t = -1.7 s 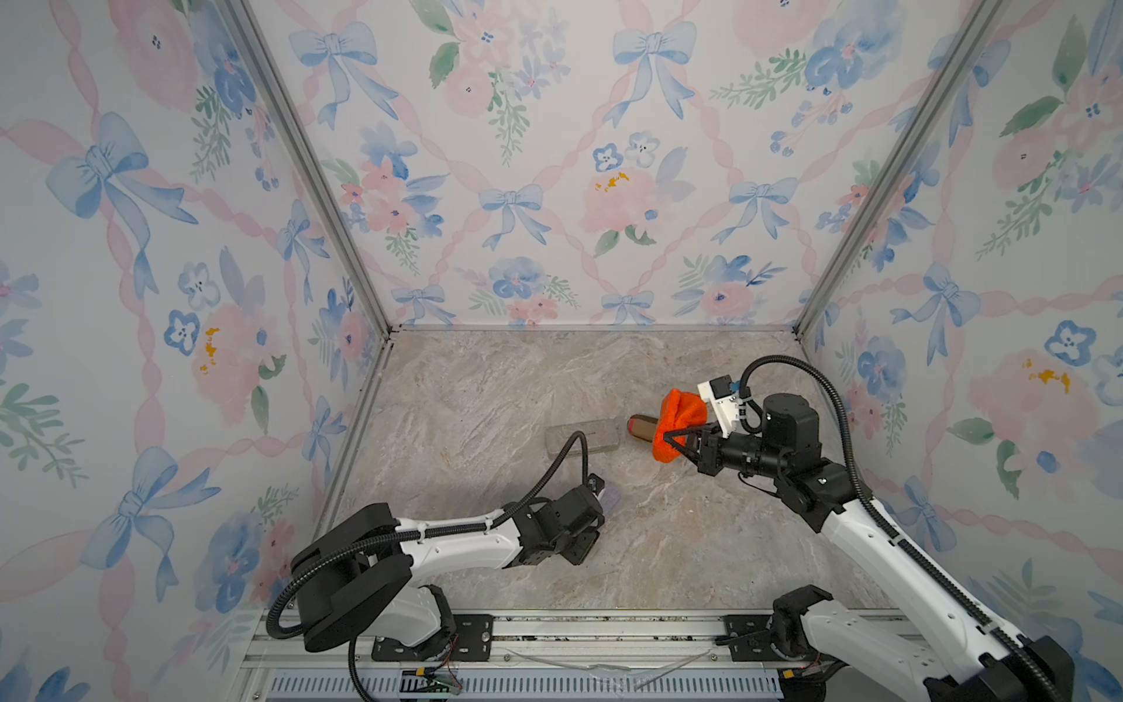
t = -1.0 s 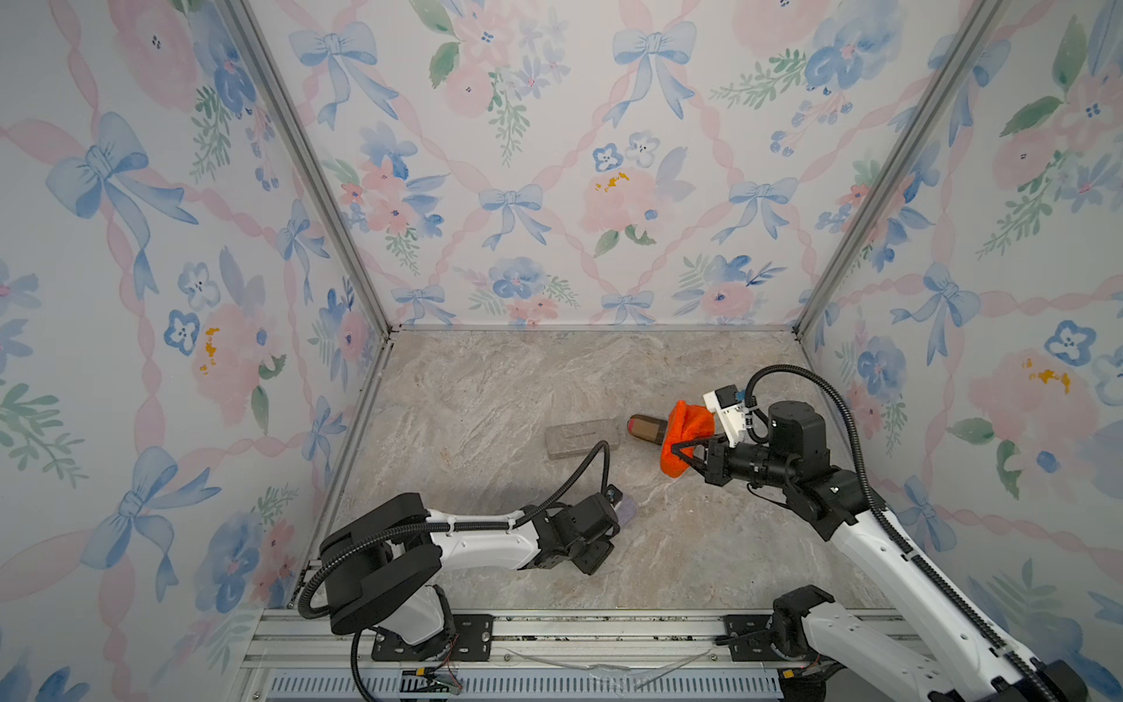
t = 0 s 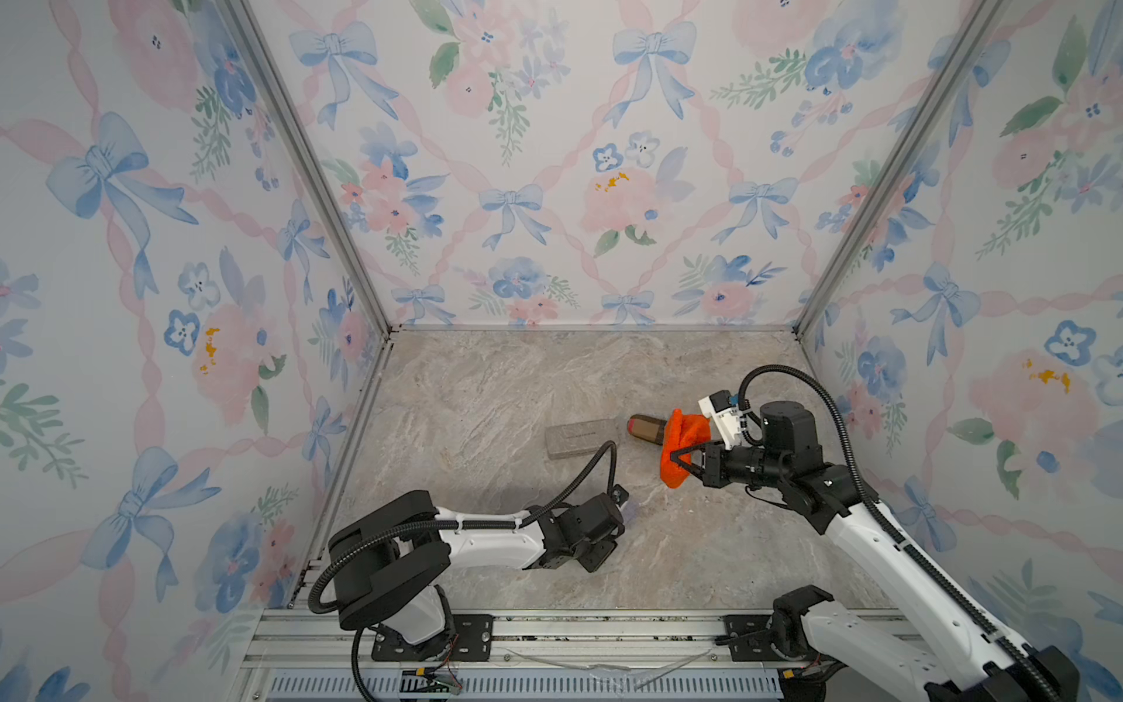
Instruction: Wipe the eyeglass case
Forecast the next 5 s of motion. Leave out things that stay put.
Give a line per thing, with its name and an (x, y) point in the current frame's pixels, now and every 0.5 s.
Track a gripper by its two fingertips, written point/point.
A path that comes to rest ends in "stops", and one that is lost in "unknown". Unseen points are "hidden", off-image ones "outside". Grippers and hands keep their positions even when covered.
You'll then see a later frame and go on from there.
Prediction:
orange cloth: (684, 444) (664, 474) (655, 476) (659, 463) (664, 436) (663, 405) (644, 399) (631, 432) (622, 435) (637, 432) (661, 441)
lavender eyeglass case: (611, 516) (621, 498) (627, 489) (629, 485) (630, 482) (630, 477) (629, 470) (632, 471) (630, 472) (623, 470) (619, 458)
robot's left gripper: (587, 525)/(608, 546) (605, 496)/(626, 519) (603, 488)/(623, 514) (605, 486)/(624, 513) (600, 490)/(618, 517) (601, 475)/(619, 502) (607, 462)/(619, 490) (609, 462)/(619, 490) (606, 464)/(616, 492) (600, 463)/(611, 491) (583, 437)/(605, 461)
robot's right gripper: (672, 456)/(673, 456) (631, 501)/(632, 501) (627, 492)/(628, 492) (630, 485)/(631, 484) (620, 488)/(621, 488) (667, 410)/(667, 410) (617, 427)/(618, 427) (643, 446)/(644, 447) (653, 448)/(654, 448) (656, 452)/(657, 452) (687, 443)/(688, 442)

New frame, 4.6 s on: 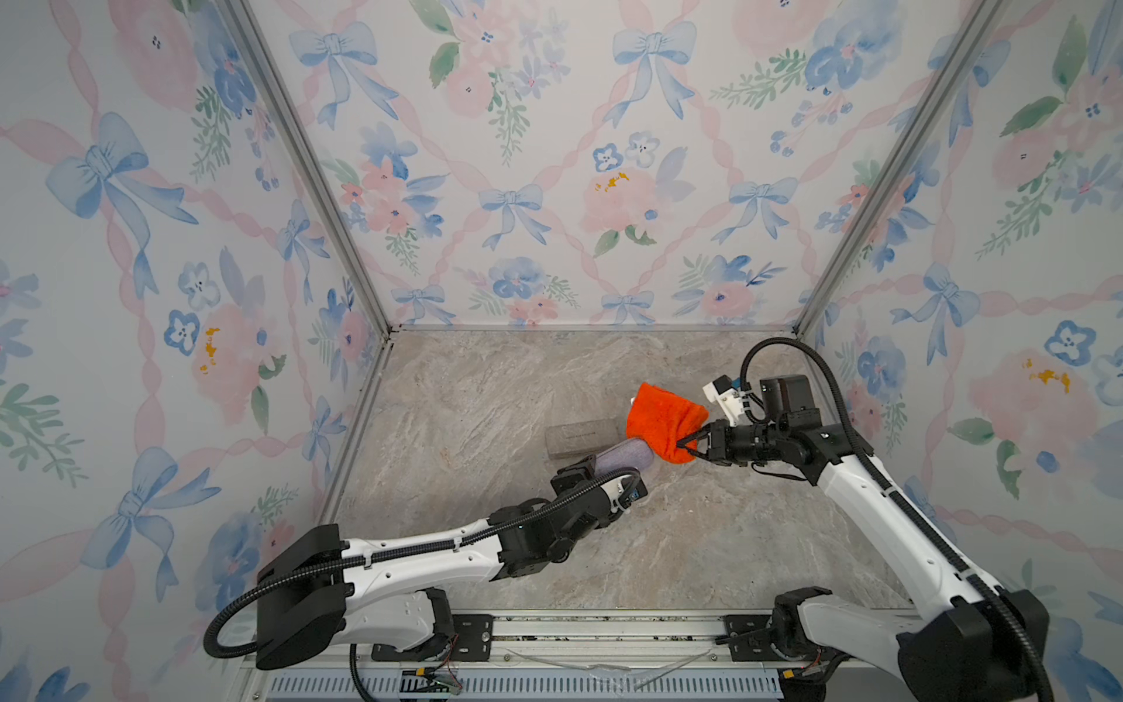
orange cloth: (665, 421) (660, 446) (653, 451) (656, 441) (651, 430) (658, 425) (685, 384) (646, 398) (640, 399) (637, 398) (628, 400)
robot's left gripper: (593, 457)/(607, 484) (592, 441)/(613, 463) (610, 472)/(627, 490) (606, 468)/(621, 480) (602, 465)/(618, 476) (603, 468)/(618, 477) (606, 470)/(619, 485) (607, 474)/(620, 489) (602, 468)/(617, 482) stops
robot's right gripper: (677, 446)/(678, 447) (670, 455)/(671, 454) (650, 441)/(651, 440) (650, 442)/(651, 441) (632, 438)/(633, 437) (636, 439)/(637, 438) (676, 398)/(677, 398) (644, 420)/(645, 420) (644, 416)/(645, 417) (644, 418)/(645, 419) (633, 416)/(633, 417)

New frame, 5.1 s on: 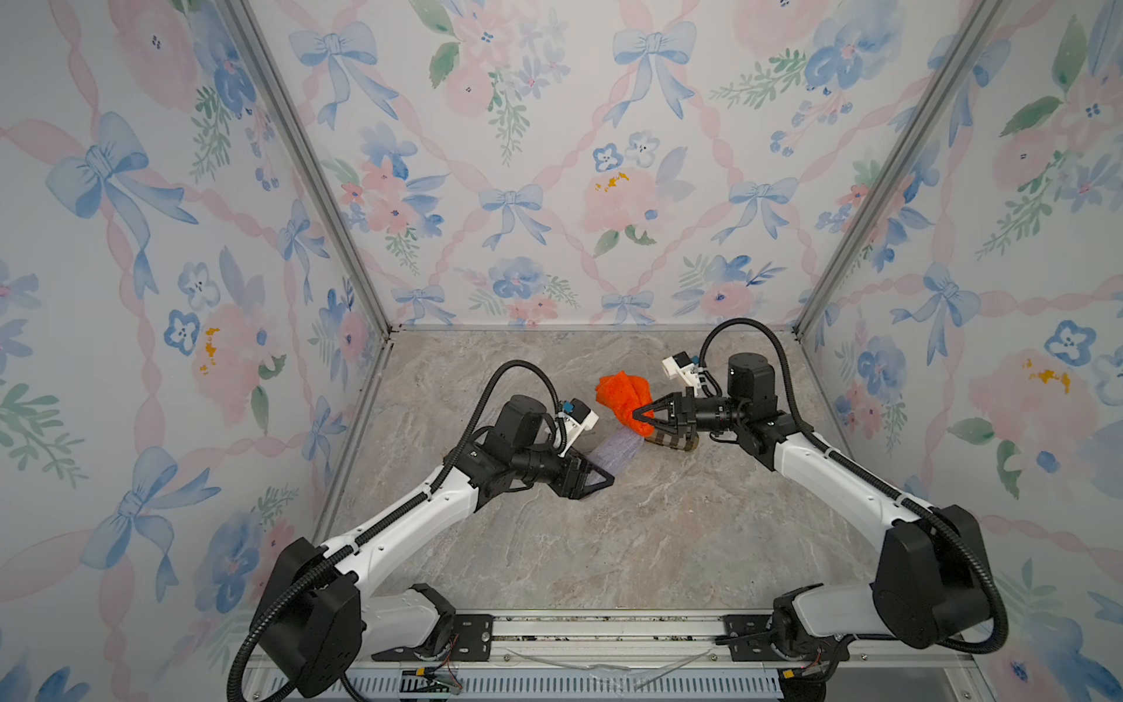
orange cloth: (626, 400) (619, 409) (631, 411) (636, 413) (637, 409) (637, 400) (638, 389) (645, 371) (657, 363) (673, 362) (690, 362)
lavender eyeglass case: (611, 456) (621, 462) (609, 423) (604, 412) (604, 412) (604, 407) (603, 404) (602, 414) (607, 425) (616, 438) (625, 451)
robot's left gripper: (596, 469)/(612, 481) (603, 469)/(616, 483) (599, 426)/(610, 435) (601, 430)/(612, 436) (606, 431)/(616, 434) (602, 431)/(610, 434) (603, 420)/(610, 426) (599, 430)/(606, 434) (593, 433)/(600, 437) (596, 429)/(602, 434) (611, 466)/(624, 479)
robot's right gripper: (633, 416)/(633, 417) (627, 418)/(628, 419) (634, 424)/(634, 424) (626, 417)/(626, 417) (631, 410)/(631, 410) (615, 423)/(614, 423) (617, 409)/(617, 409) (627, 398)/(627, 398) (618, 410)/(617, 409) (625, 390)/(625, 390) (681, 372)/(681, 372)

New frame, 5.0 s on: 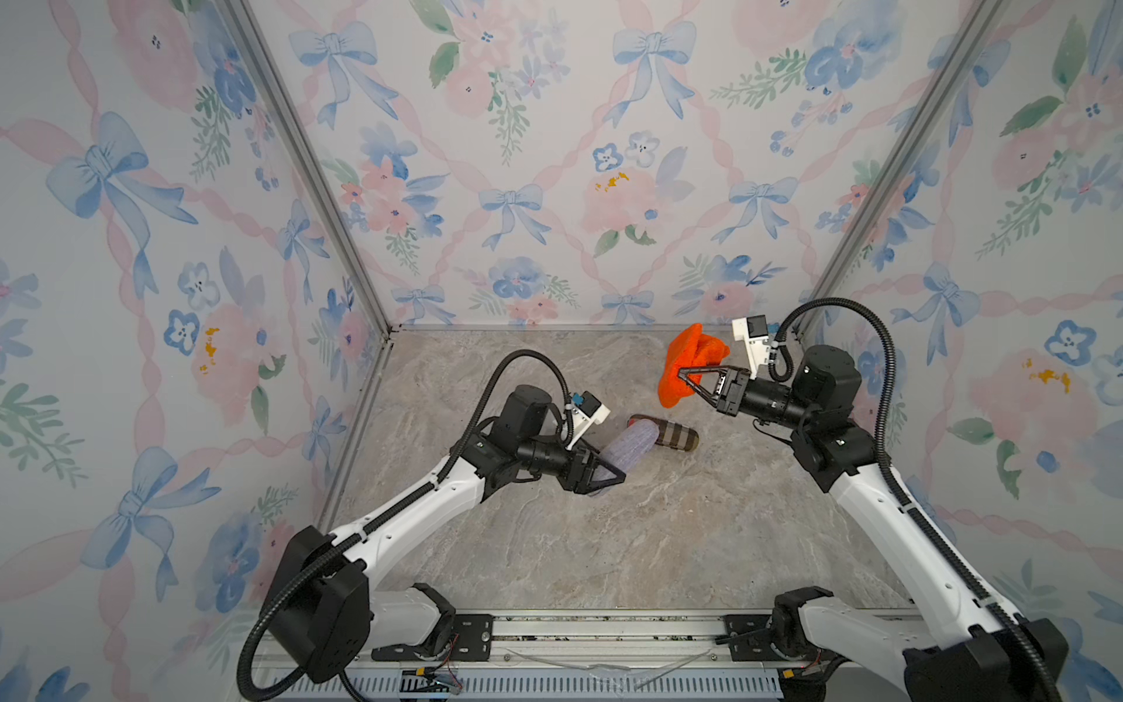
orange cloth: (690, 362) (698, 376) (707, 390) (711, 397) (712, 395) (718, 374) (705, 344) (727, 338) (733, 347) (736, 354) (741, 356)
lavender eyeglass case: (625, 451) (626, 476) (628, 501) (628, 512) stops
robot's left gripper: (611, 466)/(624, 479) (629, 499)/(638, 526) (616, 506)/(619, 534) (616, 498)/(623, 544) (619, 476)/(631, 523) (594, 399)/(620, 437) (605, 412)/(616, 448) (645, 403)/(648, 436) (654, 413)/(655, 442) (657, 426)/(658, 451) (658, 428)/(659, 451)
robot's right gripper: (681, 372)/(681, 372) (694, 399)/(694, 399) (696, 405)/(698, 405) (699, 405)/(699, 405) (701, 404)/(702, 404) (703, 381)/(704, 381) (691, 349)/(692, 349) (713, 340)/(714, 341) (723, 345)/(724, 346) (728, 353)/(729, 354) (733, 356)/(734, 357)

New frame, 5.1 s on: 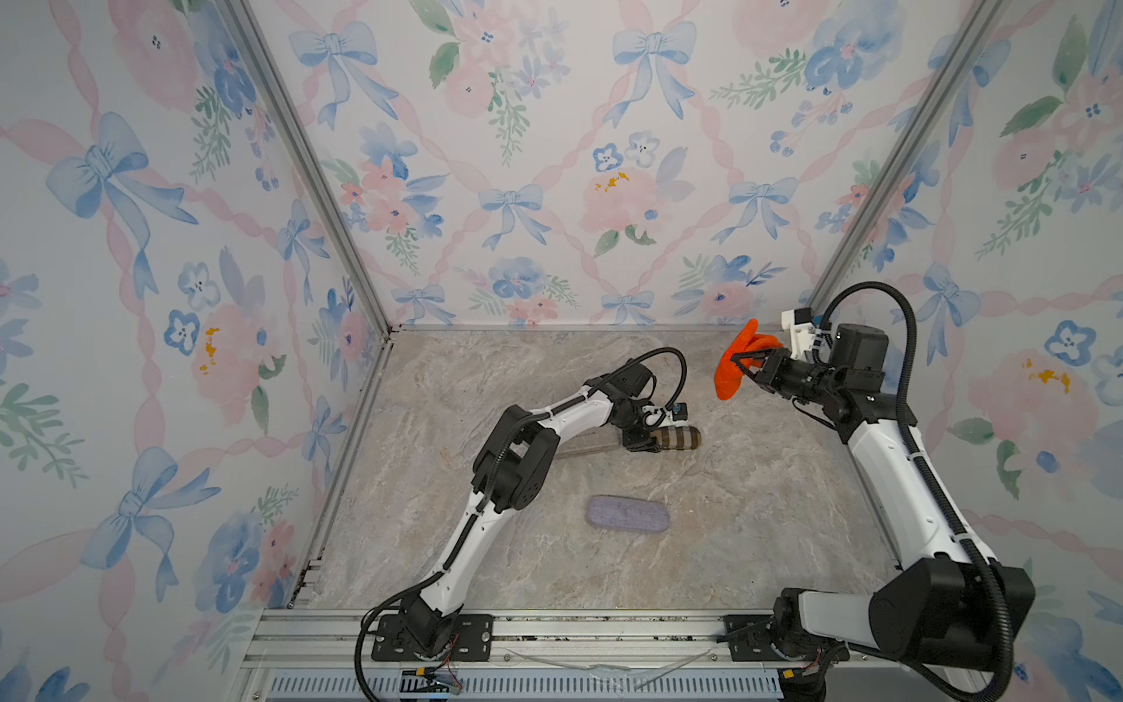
orange cloth: (742, 356) (747, 381) (709, 419) (684, 426) (683, 419) (669, 415) (655, 415) stops
brown plaid eyeglass case: (663, 439) (663, 449) (658, 442) (642, 449) (636, 448) (624, 448) (617, 450) (615, 453) (613, 453) (611, 450) (609, 444)
robot's left gripper: (658, 429)/(660, 451) (654, 440)/(659, 464) (654, 424)/(660, 453) (638, 431)/(648, 459) (630, 428)/(641, 456) (621, 425)/(634, 453) (613, 424)/(627, 451) (609, 428)/(624, 455) (605, 433)/(621, 460) (603, 436)/(619, 463) (600, 420)/(617, 444)
robot's right gripper: (734, 358)/(735, 359) (736, 382)/(737, 383) (693, 422)/(695, 423) (662, 432)/(663, 433) (659, 423)/(660, 423) (651, 422)/(652, 422) (637, 422)/(638, 422) (615, 423)/(616, 423) (607, 428)/(608, 429) (620, 429)/(621, 429) (646, 421)/(647, 422)

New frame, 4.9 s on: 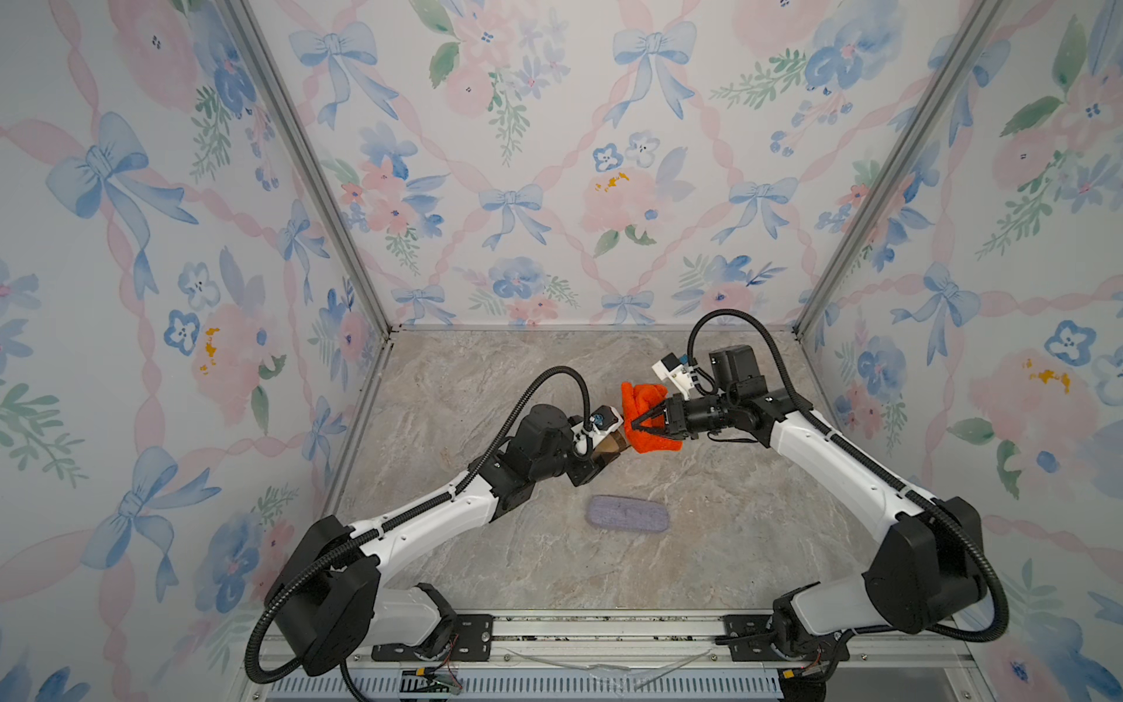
orange cloth: (651, 418) (655, 415) (663, 409) (658, 411) (658, 405) (711, 384) (712, 381) (681, 384) (640, 411) (657, 413) (679, 416)
brown plaid eyeglass case: (609, 448) (608, 432) (609, 423) (607, 428) (607, 430) (626, 433) (638, 441) (651, 455) (644, 457) (638, 459) (633, 456)
robot's left gripper: (600, 428)/(617, 453) (608, 399)/(625, 417) (603, 422)/(619, 436) (604, 426)/(620, 439) (603, 428)/(619, 439) (613, 432)/(623, 451) (632, 442)/(640, 472) (652, 446)/(659, 481) (638, 440)/(639, 468) (635, 440)/(634, 467) (621, 434)/(625, 463)
robot's right gripper: (634, 426)/(635, 426) (655, 423)/(656, 422) (644, 421)/(645, 421) (640, 418)/(641, 418) (643, 413)/(643, 412) (699, 397)/(700, 397) (704, 392)/(705, 392) (682, 385)/(683, 385) (661, 435)/(662, 436) (651, 432)/(651, 433) (694, 435)/(696, 435)

